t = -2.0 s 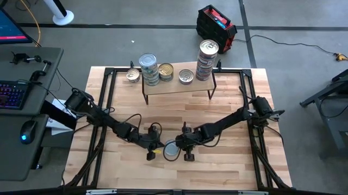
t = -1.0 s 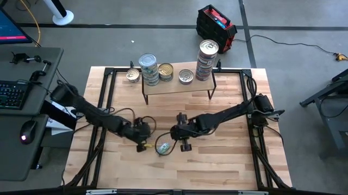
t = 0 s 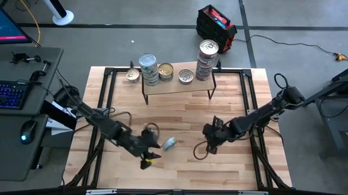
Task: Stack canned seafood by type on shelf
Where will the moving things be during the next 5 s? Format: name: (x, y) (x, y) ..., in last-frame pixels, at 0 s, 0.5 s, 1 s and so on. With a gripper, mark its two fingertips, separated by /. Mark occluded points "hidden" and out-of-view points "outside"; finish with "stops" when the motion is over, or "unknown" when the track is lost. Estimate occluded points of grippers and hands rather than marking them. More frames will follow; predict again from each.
light blue seafood can: (169, 144) (171, 142) (171, 142) hidden (171, 114) (156, 79) (146, 56) stops
robot's left gripper: (160, 148)/(160, 156) (167, 137)/(173, 146) (164, 139)/(171, 147) (164, 142)/(169, 149) (169, 130)/(170, 135) (145, 70)/(146, 74) (141, 55)/(142, 60) (142, 55)/(143, 62) (143, 56)/(143, 63) stops
robot's right gripper: (205, 137)/(205, 137) (213, 138)/(213, 138) (212, 136)/(212, 136) (212, 136)/(212, 136) (211, 135)/(211, 135) (207, 131)/(207, 131) stops

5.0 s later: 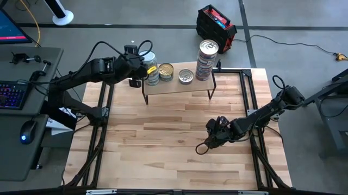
robot's left gripper: (143, 58)/(144, 66) (143, 57)/(144, 65) (144, 57)/(145, 68) (141, 53)/(143, 66) (150, 97)/(152, 110) (122, 111)/(132, 114) (117, 92)/(125, 89) (125, 84)/(133, 82) (125, 77)/(134, 75) (125, 78)/(133, 78) (130, 86)/(130, 86)

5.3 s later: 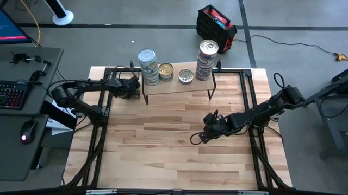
blue can with silver pull-tab lid: hidden (133, 84) (131, 85) (130, 89) (127, 94) (125, 99) (124, 101) (126, 102) (136, 107) (144, 111) (145, 111)
robot's left gripper: (126, 96)/(126, 96) (128, 94)/(128, 94) (131, 75)/(131, 75) (133, 82)/(133, 82) (129, 98)/(129, 98) (131, 95)/(131, 95) (117, 94)/(117, 94) (116, 95)/(116, 95) (131, 103)/(131, 103) (142, 109)/(142, 109) (148, 120)/(148, 120)

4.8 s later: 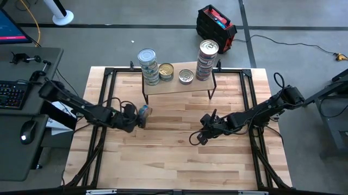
blue can with silver pull-tab lid: (145, 112) (146, 111) (146, 111) (146, 111) hidden (160, 127) (171, 128) (174, 126) (174, 126) (194, 121) (215, 116)
robot's left gripper: (145, 118)/(145, 118) (149, 116)/(149, 116) (137, 109)/(143, 116) (138, 109)/(146, 115) (140, 113)/(145, 116) (153, 132)/(155, 137) (166, 125)/(166, 131) (169, 123)/(169, 130) (169, 123)/(169, 130) (149, 114)/(150, 126) (156, 123)/(160, 133)
robot's right gripper: (199, 131)/(199, 131) (199, 131)/(199, 131) (199, 130)/(199, 130) (199, 129)/(199, 129) (199, 129)/(199, 129) (193, 141)/(193, 141) (183, 136)/(183, 129) (178, 132)/(179, 118) (176, 129)/(176, 122) (197, 125)/(197, 118) (217, 118)/(221, 115)

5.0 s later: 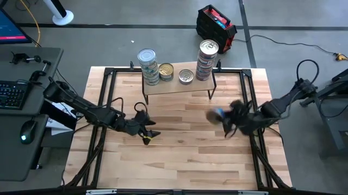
blue can with silver pull-tab lid: (215, 116) (202, 95) (191, 80) (185, 75) stops
robot's left gripper: (156, 123)/(160, 133) (156, 121)/(161, 130) (156, 126)/(159, 136) (155, 129)/(158, 139) (155, 130)/(157, 140) (154, 130)/(156, 140) (154, 129)/(156, 140) (154, 129)/(156, 140) (164, 111)/(167, 120) (174, 71)/(175, 72) (185, 79)/(185, 79)
robot's right gripper: (217, 118)/(221, 115) (208, 86)/(211, 87) (190, 82)/(191, 85) (185, 73)/(187, 77) (183, 72)/(186, 78) (183, 74)/(187, 81) (180, 75)/(185, 83) (174, 82)/(181, 85) (195, 93)/(204, 89) (208, 99)/(217, 93) (212, 94)/(213, 94)

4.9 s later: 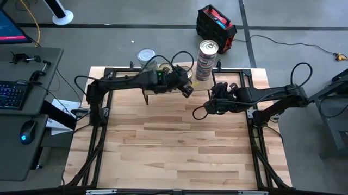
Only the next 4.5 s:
robot's left gripper: (183, 79)/(183, 79) (189, 94)/(189, 94) (193, 89)/(193, 89) (190, 87)/(190, 87) (188, 82)/(188, 82) (191, 86)/(191, 86) (164, 110)/(164, 110) (144, 110)/(144, 110) (140, 114)/(140, 114) (141, 116)/(141, 116)
robot's right gripper: (212, 95)/(214, 94) (216, 90)/(216, 90) (222, 83)/(222, 83) (222, 83)/(222, 83) (222, 83)/(222, 83) (222, 85)/(222, 85) (218, 95)/(218, 95) (217, 101)/(217, 101) (222, 111)/(222, 111) (217, 113)/(217, 113)

